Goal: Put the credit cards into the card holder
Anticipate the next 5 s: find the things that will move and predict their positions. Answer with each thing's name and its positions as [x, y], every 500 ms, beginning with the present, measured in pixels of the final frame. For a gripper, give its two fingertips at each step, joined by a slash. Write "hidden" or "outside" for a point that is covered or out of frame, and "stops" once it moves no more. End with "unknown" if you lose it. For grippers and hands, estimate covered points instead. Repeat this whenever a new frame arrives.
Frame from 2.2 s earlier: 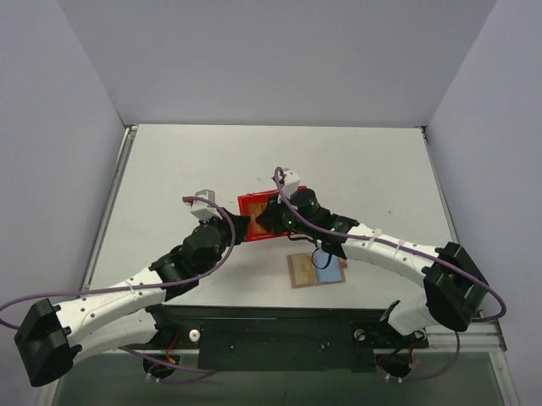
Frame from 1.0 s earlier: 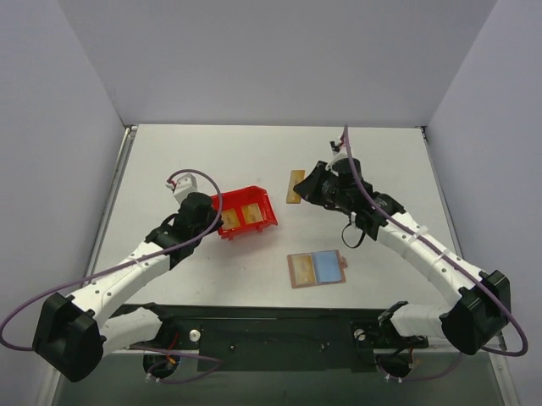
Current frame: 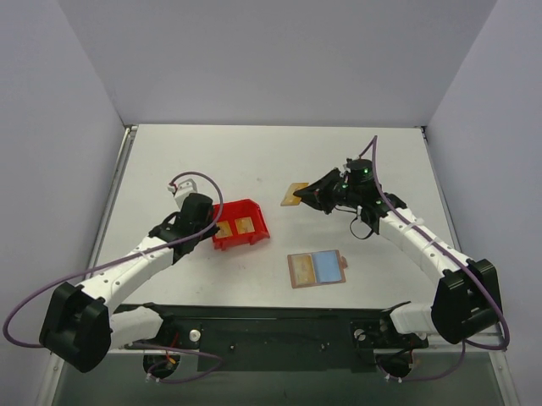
gold credit card: [295, 195] [299, 195] [309, 195] [309, 195] [310, 195] [310, 196] [311, 196] [304, 190] [292, 189] [288, 188] [284, 191]
red plastic bin with gold cards: [240, 223] [242, 224] [241, 224] [236, 219] [234, 210] stops
robot's left gripper: [210, 225]/[213, 224] [214, 227]/[217, 226] [206, 228]/[214, 225] [203, 226]/[206, 225] [204, 210]/[207, 209] [198, 210]/[210, 209] [185, 194]/[208, 191] [219, 183]/[233, 177] [263, 197]/[265, 193] [270, 199]/[272, 195] [277, 201]/[279, 197]
robot's right gripper: [295, 193]/[296, 196] [301, 194]/[303, 196] [309, 195]/[311, 196] [309, 196]/[311, 197] [310, 195]/[311, 197] [311, 197]/[312, 198] [311, 197]/[313, 198] [305, 190]/[306, 191] [293, 189]/[294, 189] [290, 189]/[290, 190] [287, 190]/[287, 190]

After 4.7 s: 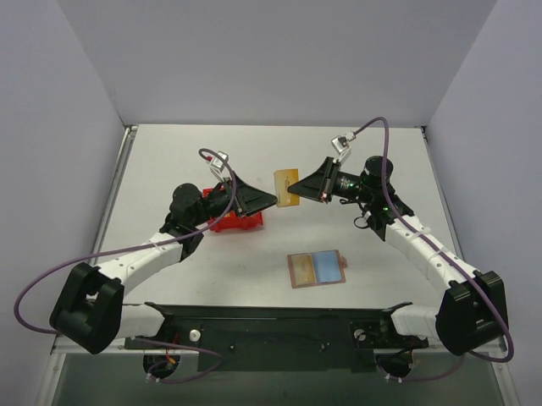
gold credit card: [287, 188] [282, 193] [280, 195] [279, 200] [277, 210] stops
robot's left gripper: [274, 201]/[276, 197] [277, 198]/[279, 195] [279, 197]/[280, 195] [278, 200]/[278, 200] [275, 211]/[275, 211] stops
robot's right gripper: [289, 188]/[289, 189] [283, 193]/[284, 194] [281, 197]/[282, 198] [280, 201]/[281, 201] [279, 211]/[281, 212] [280, 212]/[284, 213] [279, 209]/[282, 210] [280, 210]/[283, 211] stops

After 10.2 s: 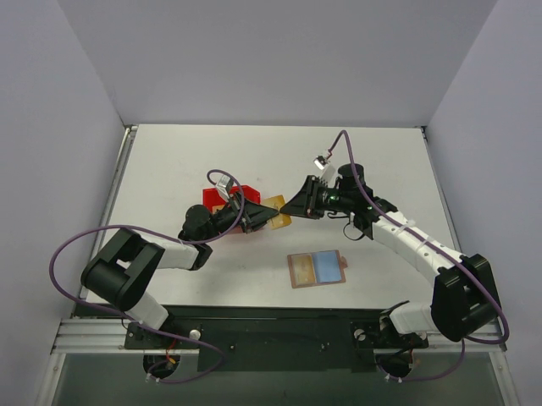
robot's right gripper: [281, 210]/[284, 211] [283, 208]/[286, 210] [284, 209]/[287, 210] [285, 209]/[288, 210] [286, 209]/[288, 209] [287, 208]/[289, 209] [289, 207]/[290, 207] [291, 206]/[292, 206] stops

